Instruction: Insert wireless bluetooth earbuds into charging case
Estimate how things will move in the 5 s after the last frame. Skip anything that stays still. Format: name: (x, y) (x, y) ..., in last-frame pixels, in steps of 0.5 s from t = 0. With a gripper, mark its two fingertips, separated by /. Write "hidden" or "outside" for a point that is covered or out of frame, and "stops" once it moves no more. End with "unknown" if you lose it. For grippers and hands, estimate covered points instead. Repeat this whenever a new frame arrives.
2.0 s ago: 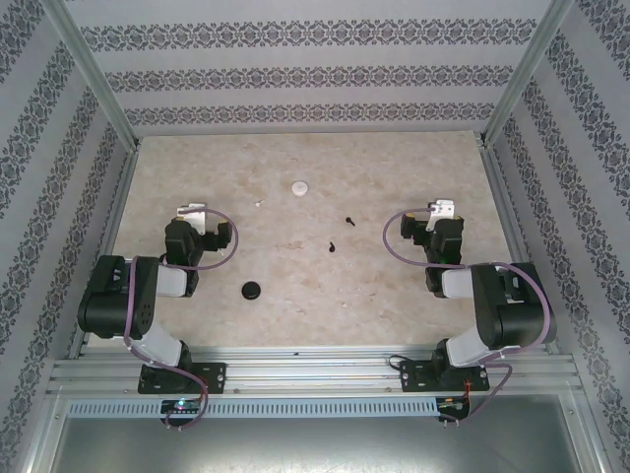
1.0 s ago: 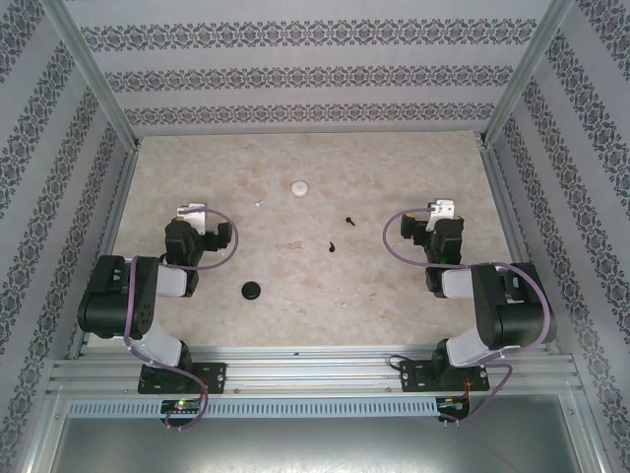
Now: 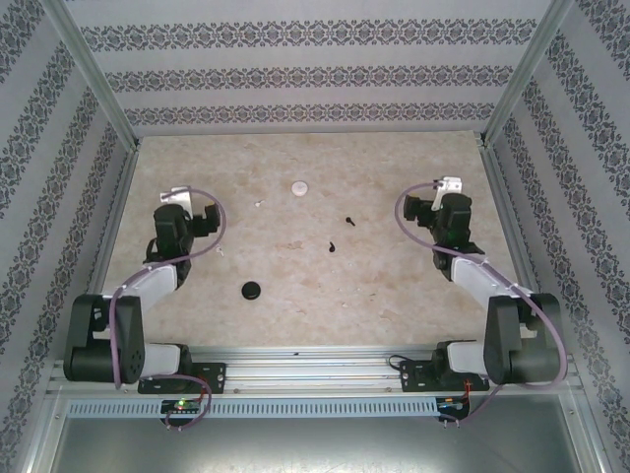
robot's left gripper: (172, 208)/(207, 204) (176, 245)/(207, 238) (217, 283)/(244, 279) (235, 293)/(260, 292) (239, 290)/(260, 290) (240, 290)/(255, 291) (262, 275)/(274, 278) (291, 269)/(300, 275) (299, 265)/(308, 271) stops
robot's right gripper: (417, 193)/(452, 197) (370, 217)/(403, 217) (319, 253)/(352, 247) (324, 258)/(356, 253) (327, 255)/(360, 251) (332, 248)/(364, 248) (338, 243)/(363, 250) (312, 246)/(330, 254) (303, 254)/(318, 262) (302, 259)/(311, 264) (304, 265)/(307, 267)

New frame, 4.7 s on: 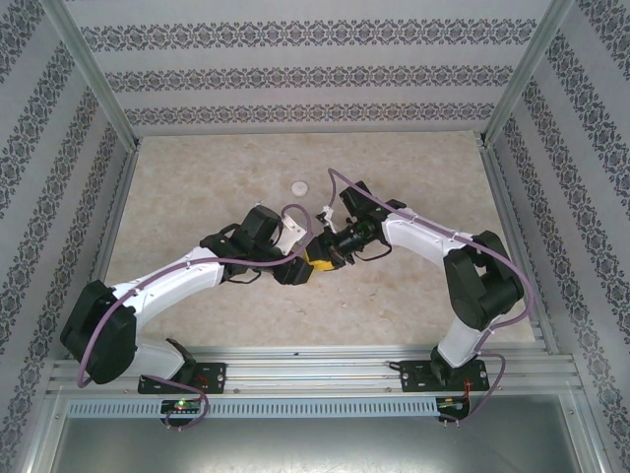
black round charging case: hidden hidden hidden (322, 209) (321, 204) (320, 199) (314, 205) (311, 221) (313, 229) stops
robot's left gripper: (302, 263)/(311, 270) (300, 256)/(316, 269) (286, 207)/(309, 215) (301, 209)/(315, 208) (313, 202)/(321, 198) (316, 195)/(318, 194) (304, 198)/(306, 199) (305, 219)/(306, 221) (310, 224)/(310, 226) stops
robot's right gripper: (303, 263)/(308, 266) (303, 262)/(306, 264) (325, 222)/(327, 224) (330, 200)/(331, 201) (324, 200)/(325, 202) (325, 194)/(326, 196) (340, 197)/(350, 197) (324, 225)/(333, 211) (314, 227)/(321, 216) (315, 225)/(317, 222) (316, 228)/(317, 224)

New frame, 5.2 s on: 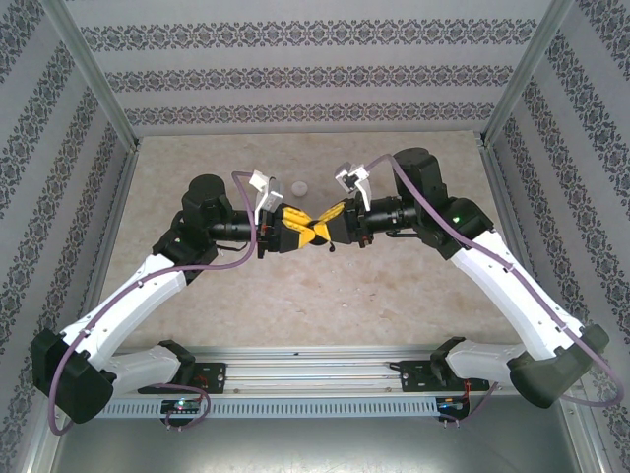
black round charging case: (316, 233) (321, 230) (322, 223) (321, 223) (320, 223) (320, 223) (316, 227) (310, 229) (297, 237) (291, 244) (288, 248)
robot's left gripper: (314, 224)/(314, 229) (313, 207)/(315, 223) (317, 213)/(319, 224) (318, 216)/(319, 225) (318, 219)/(320, 228) (318, 226)/(318, 226) (312, 233)/(312, 233) (308, 235)/(308, 235) (292, 243)/(292, 243) (287, 249)/(287, 249) (285, 254)/(285, 254)
robot's right gripper: (316, 226)/(318, 223) (322, 222)/(323, 219) (324, 215)/(326, 212) (322, 215)/(323, 211) (321, 215)/(323, 212) (321, 214)/(323, 211) (322, 211)/(325, 208) (327, 205)/(335, 201) (335, 221)/(347, 222) (328, 238)/(344, 239) (320, 243)/(338, 242)

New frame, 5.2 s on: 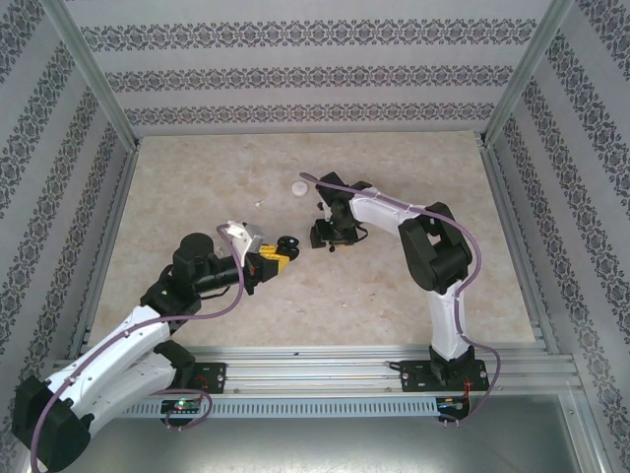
black round charging case: (287, 248) (286, 251) (284, 254) (283, 254) (282, 255) (282, 256) (282, 257) (282, 257) (282, 260) (284, 260) (286, 251)
robot's left gripper: (284, 254)/(284, 254) (281, 256)/(281, 256) (279, 258)/(280, 258) (279, 259)/(279, 260) (278, 261)/(278, 261) (277, 260)/(277, 260) (277, 262)/(277, 262) (277, 262)/(277, 262) (278, 266)/(278, 266) (280, 265)/(280, 266) (284, 260)/(285, 260)
robot's right gripper: (318, 244)/(335, 242) (300, 250)/(316, 244) (301, 250)/(318, 247) (306, 254)/(326, 255) (309, 251)/(328, 254) (305, 240)/(323, 242) (312, 242)/(329, 241) (316, 249)/(328, 248) (317, 248)/(324, 247) (320, 244)/(324, 244) (321, 219)/(326, 219)

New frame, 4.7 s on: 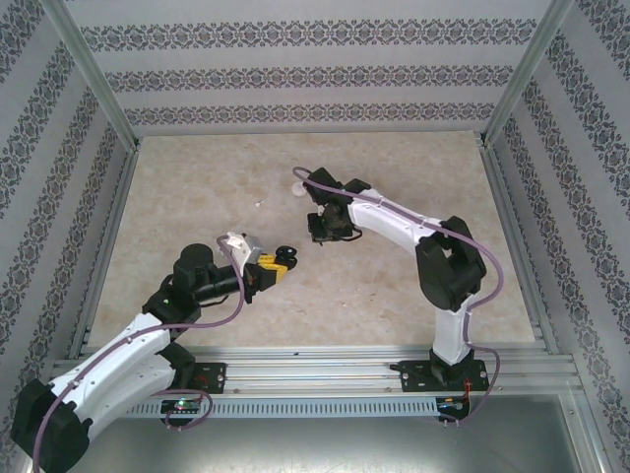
black round charging case: (285, 258) (286, 247) (287, 236) (288, 225) stops
robot's left gripper: (282, 263)/(282, 263) (286, 255)/(286, 255) (289, 236)/(289, 236) (288, 229)/(288, 230) stops
robot's right gripper: (319, 235)/(323, 234) (316, 204)/(321, 204) (303, 203)/(307, 202) (297, 206)/(301, 205) (294, 213)/(298, 212) (293, 211)/(298, 211) stops

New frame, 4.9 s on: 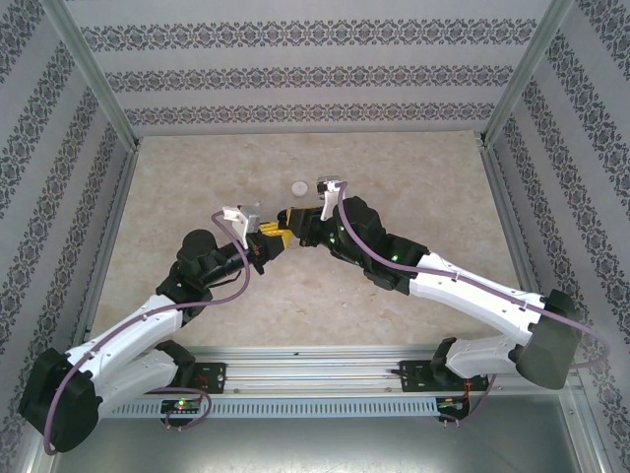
robot's right gripper: (290, 209)/(295, 208) (292, 210)/(296, 209) (290, 214)/(294, 214) (292, 215)/(296, 215) (292, 217)/(297, 217) (288, 217)/(296, 218) (284, 220)/(297, 219) (283, 215)/(300, 215) (284, 216)/(300, 216) (289, 219)/(304, 219) (292, 219)/(306, 218)

